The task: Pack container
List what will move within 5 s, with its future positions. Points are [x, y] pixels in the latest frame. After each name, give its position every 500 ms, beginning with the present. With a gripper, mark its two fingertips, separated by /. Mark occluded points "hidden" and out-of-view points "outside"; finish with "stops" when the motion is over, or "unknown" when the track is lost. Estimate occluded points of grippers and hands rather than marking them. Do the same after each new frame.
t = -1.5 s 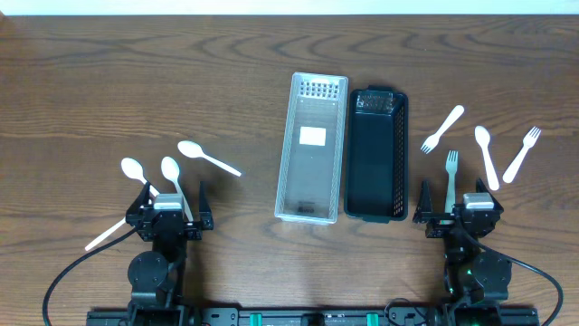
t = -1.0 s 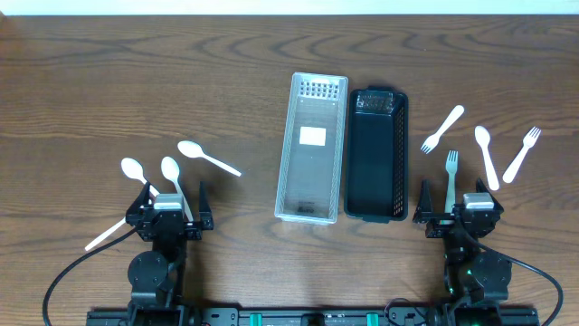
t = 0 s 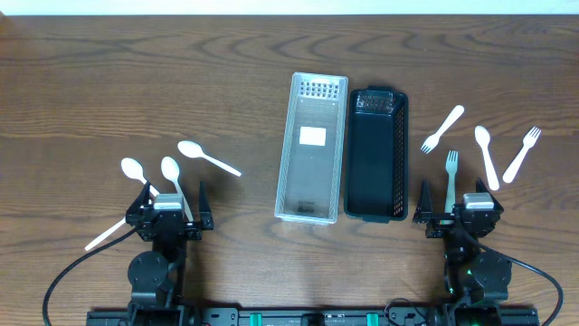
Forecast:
black plastic basket: [376, 154] [376, 154] [376, 154] [376, 154] [376, 154] [371, 154] [365, 153] stops
robot's left gripper: [149, 184]/[199, 184] [149, 184]/[199, 184] [150, 187]/[199, 183] [149, 165]/[200, 161] [154, 166]/[203, 163] stops
robot's right gripper: [426, 181]/[476, 180] [425, 181]/[473, 181] [427, 167]/[476, 166] [438, 110]/[479, 114] [439, 117]/[439, 117] [405, 127]/[406, 127] [389, 123]/[408, 122] [439, 89]/[469, 100] [457, 111]/[483, 128] [441, 119]/[468, 137] [425, 125]/[458, 145]

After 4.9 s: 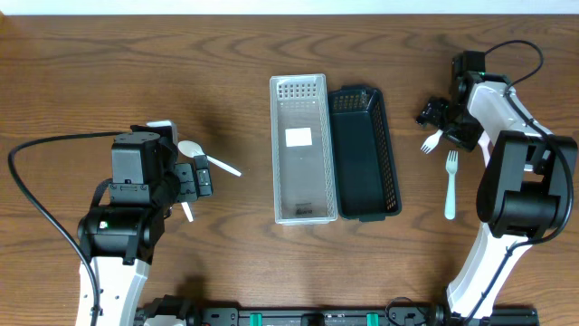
white plastic fork: [442, 129] [442, 129] [441, 128] [441, 127] [439, 123] [395, 114] [370, 152] [356, 175] stops
robot's right gripper: [427, 125]/[458, 144] [431, 131]/[446, 140] [435, 129]/[441, 133] [437, 129]/[440, 131] [436, 125]/[439, 127] [395, 117]/[399, 117] [366, 175]/[371, 174] [357, 157]/[375, 154] [440, 133]/[441, 133] [421, 180]/[423, 180] [404, 180]/[408, 181]

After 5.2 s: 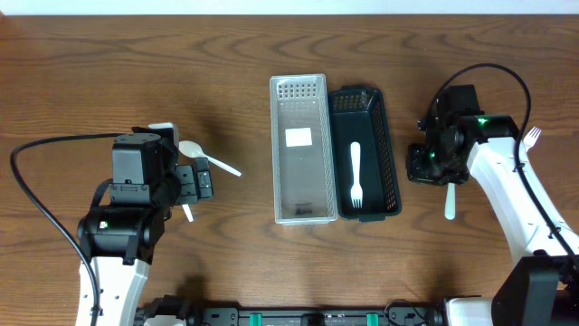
mint green plastic fork: [451, 184] [451, 184] [451, 184] [451, 184] [451, 184] [451, 184] [451, 184] [444, 176] [435, 166] [391, 130] [364, 156]
robot's right gripper: [411, 175]/[415, 176] [408, 183]/[412, 184] [390, 184]/[394, 185] [417, 150]/[447, 156] [445, 153]/[486, 164] [435, 168]/[472, 178] [433, 172]/[461, 180] [444, 176]/[451, 178] [442, 178]/[445, 179] [382, 115]/[385, 115] [348, 155]/[365, 154]

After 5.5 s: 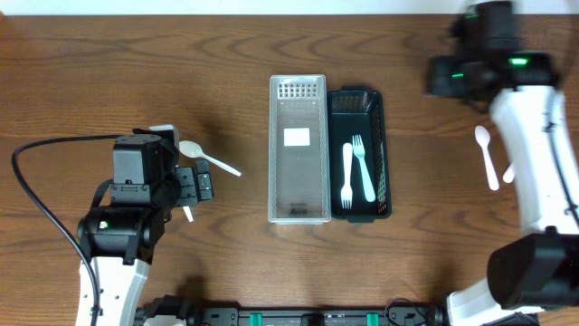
white plastic spoon: [488, 158] [488, 158] [488, 158] [488, 158] [488, 158] [488, 158] [488, 158] [486, 158] [485, 158] [478, 156] [429, 136]
robot's right gripper: [418, 79]/[444, 83] [486, 103]/[525, 110] [471, 130]/[504, 135] [468, 138]/[500, 142] [468, 138]/[499, 142] [471, 139]/[493, 142] [473, 139]/[491, 141] [475, 136]/[490, 138] [476, 136]/[488, 137] [473, 135]/[485, 137] [441, 91]/[455, 92]

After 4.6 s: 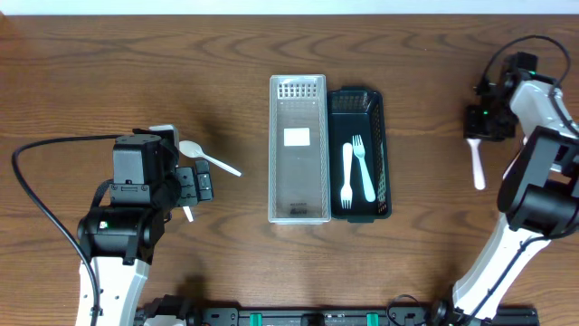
white plastic spoon: [476, 156] [413, 129] [366, 149] [357, 162] stops
white plastic fork: [522, 154] [522, 154] [522, 154] [522, 154] [522, 154] [522, 154] [522, 154] [522, 154] [517, 152] [506, 146] [486, 137]
robot's right gripper: [467, 135]/[478, 137] [415, 78]/[429, 77] [347, 128]/[359, 127] [339, 135]/[362, 133] [413, 59]/[443, 68] [516, 92]/[546, 128] [504, 124]/[530, 156] [500, 130]/[528, 159] [501, 131]/[523, 156] [505, 142]/[512, 150] [486, 136]/[490, 140]

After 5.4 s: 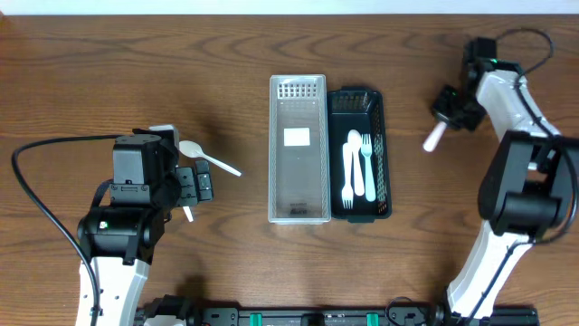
white plastic fork: [444, 122] [393, 90] [360, 158] [345, 178] [343, 180] [343, 180] [343, 180] [343, 180] [340, 180] [336, 178] [336, 178]
thin white plastic spoon: [208, 158] [208, 158] [208, 158] [208, 158] [208, 158] [208, 158] [208, 158] [208, 158] [207, 160] [205, 165] [203, 171]
robot's left gripper: [155, 172]/[205, 168] [155, 172]/[205, 168] [155, 172]/[205, 168] [154, 175]/[204, 171] [155, 173]/[200, 155] [183, 158]/[217, 134] [200, 168]/[230, 142] [194, 175]/[222, 146] [193, 173]/[213, 152] [202, 164]/[203, 163] [204, 163]/[204, 163]
robot's right gripper: [443, 119]/[446, 121] [388, 89]/[391, 90] [357, 148]/[367, 148] [343, 110]/[376, 108] [416, 91]/[466, 98] [420, 95]/[469, 101] stops

